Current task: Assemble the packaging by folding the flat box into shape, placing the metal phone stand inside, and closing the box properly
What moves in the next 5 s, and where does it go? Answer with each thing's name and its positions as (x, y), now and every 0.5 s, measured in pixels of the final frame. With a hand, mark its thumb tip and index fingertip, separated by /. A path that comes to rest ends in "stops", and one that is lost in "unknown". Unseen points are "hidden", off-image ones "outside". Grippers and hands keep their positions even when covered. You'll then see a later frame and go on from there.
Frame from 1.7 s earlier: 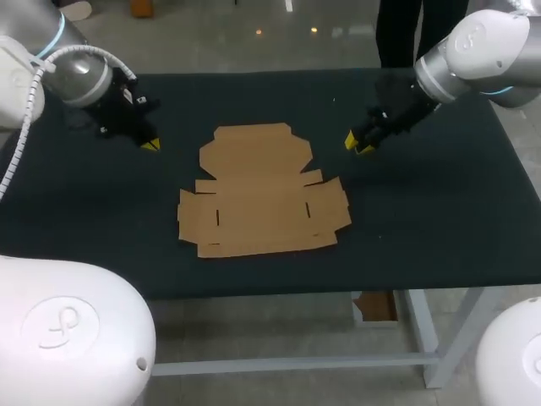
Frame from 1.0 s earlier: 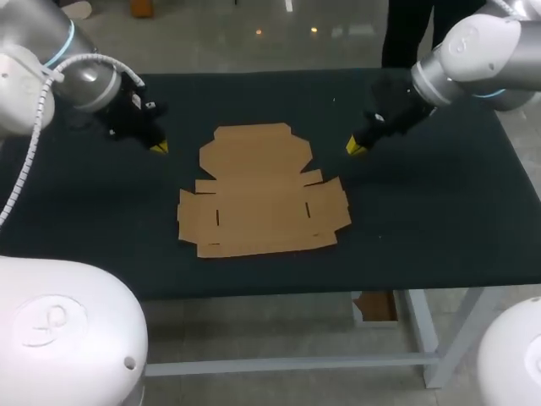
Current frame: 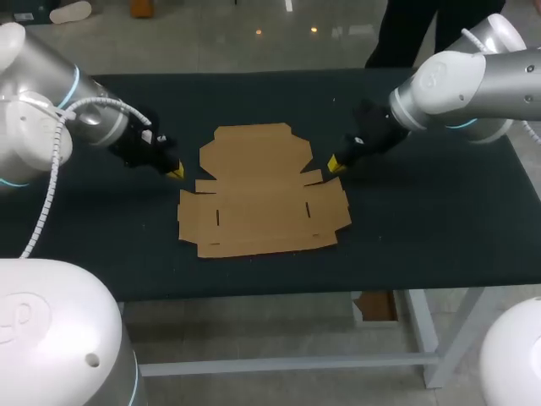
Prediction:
robot's left gripper: (177, 171) (179, 177) (179, 180) (183, 184) (187, 185) (188, 186) (189, 186) (189, 185) (191, 184) stops
robot's right gripper: (336, 167) (333, 171) (332, 174) (332, 175) (329, 176) (327, 175) (323, 175) (322, 175) (319, 175) (316, 172) (315, 173)

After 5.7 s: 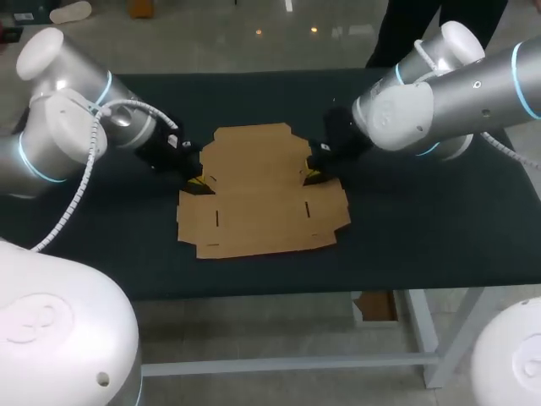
blue and white hockey stick: hidden hidden hidden (538, 5) (526, 8) (478, 9) (435, 6) (431, 4) (396, 3) (352, 2) (326, 17)
robot's left gripper: (200, 178) (206, 179) (212, 180) (217, 183) (218, 184) (218, 184) (218, 178) (198, 166) (186, 161) (176, 161) (167, 181)
robot's right gripper: (311, 172) (308, 173) (306, 175) (304, 175) (298, 177) (295, 182) (297, 175) (320, 170) (339, 165) (352, 162) (361, 176)

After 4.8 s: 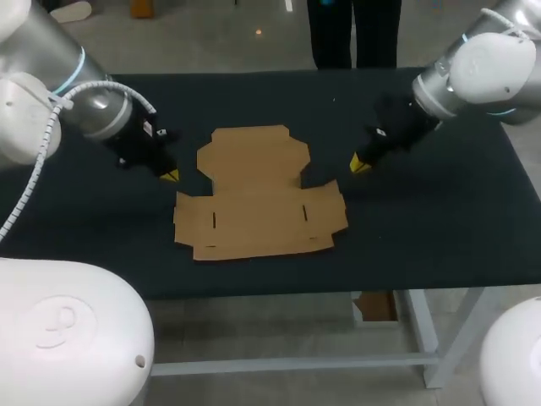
blue and white hockey stick: (326, 2) (325, 39) (323, 76) (327, 96) (331, 98) (303, 87) (242, 47) (275, 31) (293, 33) (311, 34) (312, 35)
robot's left gripper: (172, 173) (160, 195) (160, 218) (162, 233) (164, 242) (166, 244) (166, 248) (168, 249) (165, 248) (165, 251) (170, 254)
robot's right gripper: (359, 167) (365, 188) (365, 208) (357, 220) (351, 224) (352, 224) (352, 228) (351, 232) (350, 231) (348, 233) (345, 239)

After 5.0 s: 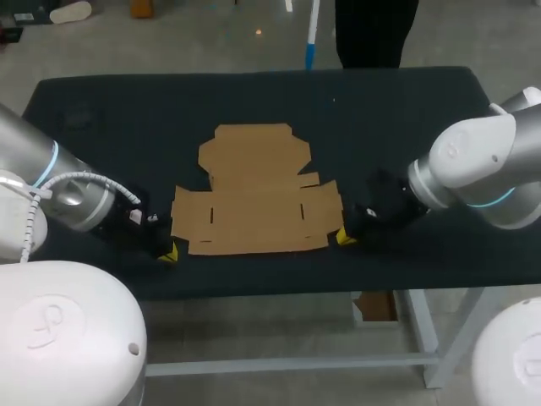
blue and white hockey stick: (312, 35) (309, 35) (288, 36) (234, 29) (179, 21) (183, 42) (225, 81) (251, 105) (252, 105) (292, 35) hidden
human hand: outside outside (414, 4)/(414, 11) (421, 6)/(421, 12) (427, 7)/(428, 13) (431, 6)/(432, 12) (433, 5)/(434, 10) (434, 3)/(435, 9) (432, 4)/(433, 10) (426, 6)/(427, 12) (415, 3)/(416, 9)
robot's left gripper: (170, 254) (178, 256) (182, 254) (183, 253) (183, 251) (184, 251) (187, 248) (193, 245) (198, 245) stops
robot's right gripper: (345, 239) (340, 241) (337, 241) (335, 241) (329, 239) (328, 239) (327, 239) (326, 238) (323, 236) (327, 238) (328, 243)

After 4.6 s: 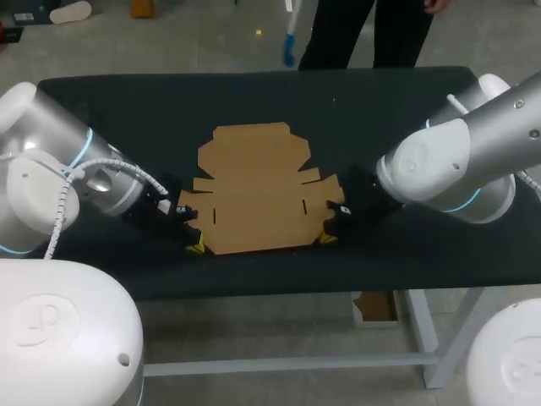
blue and white hockey stick: (292, 35) hidden (303, 34) hidden hidden hidden hidden hidden hidden hidden hidden
human hand: (425, 6)/(426, 12) (413, 3)/(413, 8) outside outside outside outside outside outside outside (510, 2)/(500, 5) outside
robot's left gripper: (198, 245) (197, 246) (196, 247) (197, 246) (198, 245) (200, 245) (202, 244) (206, 243) (210, 242) (213, 241) (215, 241)
robot's right gripper: (327, 238) (329, 242) (332, 242) (334, 239) (333, 235) (328, 233) (326, 232) (319, 232) (315, 231) (312, 232) (309, 234)

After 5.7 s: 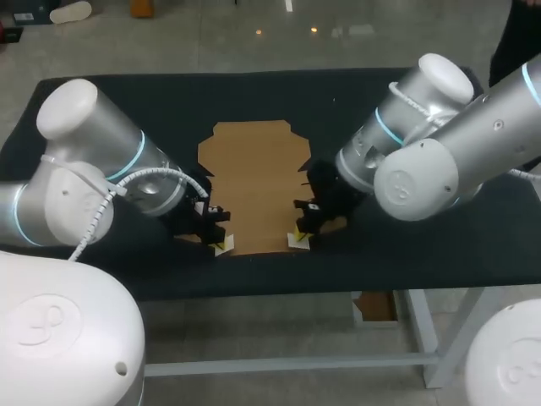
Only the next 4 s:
robot's left gripper: (219, 242) (221, 243) (224, 244) (224, 240) (206, 224) (188, 207) (168, 200) (159, 195) (153, 183)
robot's right gripper: (303, 235) (300, 236) (301, 238) (302, 233) (320, 222) (339, 204) (360, 197) (366, 191) (365, 181)

